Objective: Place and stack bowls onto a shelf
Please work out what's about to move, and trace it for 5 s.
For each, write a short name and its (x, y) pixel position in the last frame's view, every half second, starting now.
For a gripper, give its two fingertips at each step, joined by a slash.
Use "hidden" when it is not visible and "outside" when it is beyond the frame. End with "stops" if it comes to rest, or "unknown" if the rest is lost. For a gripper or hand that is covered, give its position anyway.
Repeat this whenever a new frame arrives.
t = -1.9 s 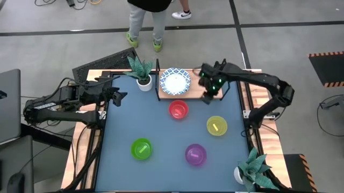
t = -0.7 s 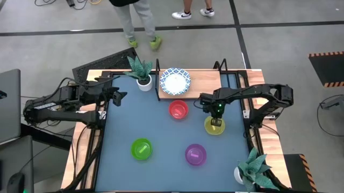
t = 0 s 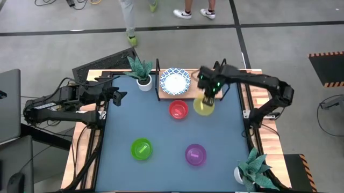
yellow bowl: (204, 105) (204, 91) (205, 83) stops
red bowl: (178, 109) (178, 109) (178, 109) (178, 109) (178, 109) (178, 109) (178, 109) (178, 109) (180, 113) (187, 116) (200, 76)
robot's right gripper: (206, 97)/(206, 97) (210, 81)/(210, 80) (209, 77)/(209, 77) (209, 78)/(210, 77) (206, 73)/(209, 70) (201, 73)/(204, 71) (196, 98)/(200, 95) (185, 108)/(189, 106) (187, 109)/(187, 109) (192, 109)/(192, 109) (206, 71)/(206, 71)

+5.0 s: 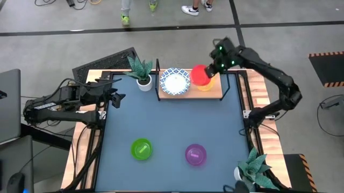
robot's right gripper: (206, 71)/(206, 71) (210, 69)/(210, 69) (210, 69)/(210, 69) (209, 69)/(209, 69) (210, 72)/(210, 72) (209, 73)/(210, 72) (209, 72)/(211, 70) (202, 87)/(204, 85) (197, 130)/(197, 126) (195, 143)/(195, 138) (197, 146)/(197, 143)

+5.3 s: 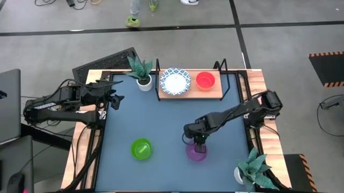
purple bowl: (196, 151) (198, 107) (201, 92) (203, 85) (206, 78) stops
robot's right gripper: (195, 142)/(195, 141) (201, 101)/(201, 101) (205, 71)/(205, 71) (209, 71)/(209, 70) (208, 73)/(209, 71) (200, 66)/(202, 62) (166, 93)/(167, 87) (144, 131)/(144, 125) (147, 139)/(147, 134) (142, 139)/(142, 133) (146, 141)/(146, 136)

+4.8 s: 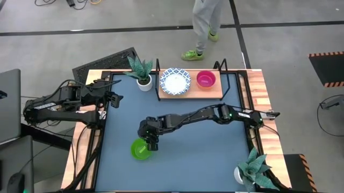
green bowl: (141, 149) (146, 147) (156, 130) (180, 79) (191, 68) (198, 71) (204, 73) (205, 75) stops
robot's right gripper: (144, 140)/(144, 135) (148, 141)/(148, 138) (154, 126)/(154, 126) (179, 67)/(179, 66) (205, 52)/(205, 51) (207, 62)/(207, 62) (207, 67)/(207, 67) (210, 68)/(210, 68) (209, 69)/(210, 68) (208, 64)/(210, 62) (206, 57)/(206, 55)

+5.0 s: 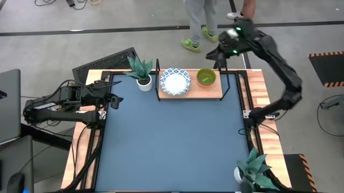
robot's left gripper: (116, 95)/(123, 98) (118, 84)/(125, 90) (116, 93)/(118, 100) (130, 103)/(131, 110) (135, 107)/(135, 114) stops
robot's right gripper: (206, 57)/(206, 55) (237, 71)/(237, 68) (243, 87)/(243, 84) (225, 96)/(225, 93) (219, 101)/(219, 98) (215, 106)/(215, 104) stops

